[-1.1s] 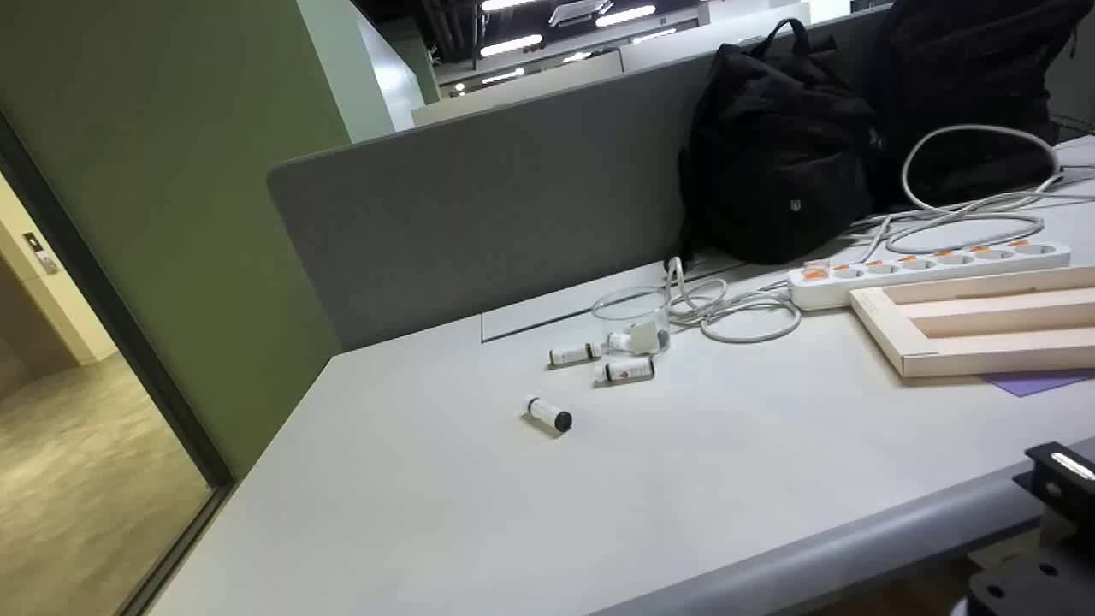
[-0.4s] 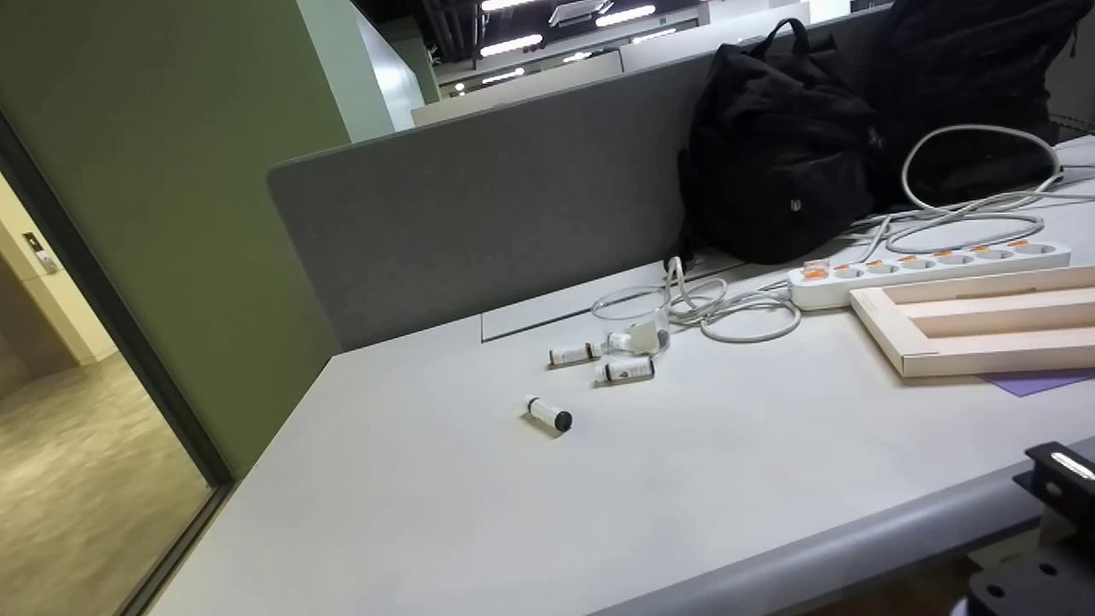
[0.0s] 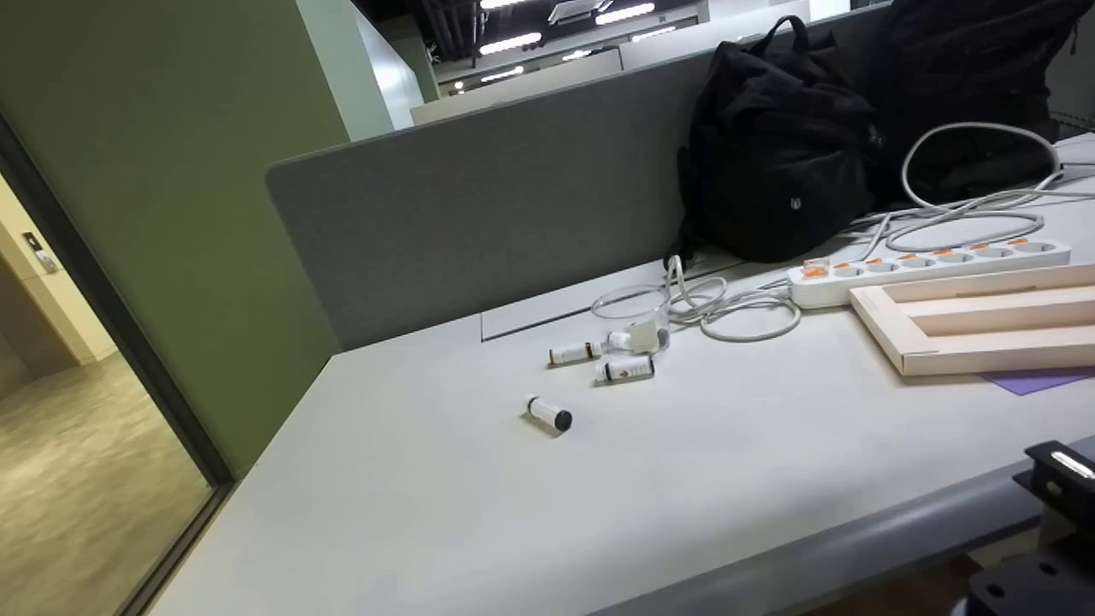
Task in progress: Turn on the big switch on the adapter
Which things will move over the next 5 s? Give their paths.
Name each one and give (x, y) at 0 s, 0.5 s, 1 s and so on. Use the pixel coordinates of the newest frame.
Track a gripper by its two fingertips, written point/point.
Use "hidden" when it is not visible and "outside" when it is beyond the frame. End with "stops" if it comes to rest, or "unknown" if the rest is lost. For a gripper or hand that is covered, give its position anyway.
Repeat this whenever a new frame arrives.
black robot gripper: outside outside outside outside (789, 145)/(832, 139) (804, 186)/(823, 183) (810, 206)/(819, 204) (808, 214)/(817, 212) (806, 237)/(815, 236) (807, 253)/(815, 251) (808, 264)/(816, 262)

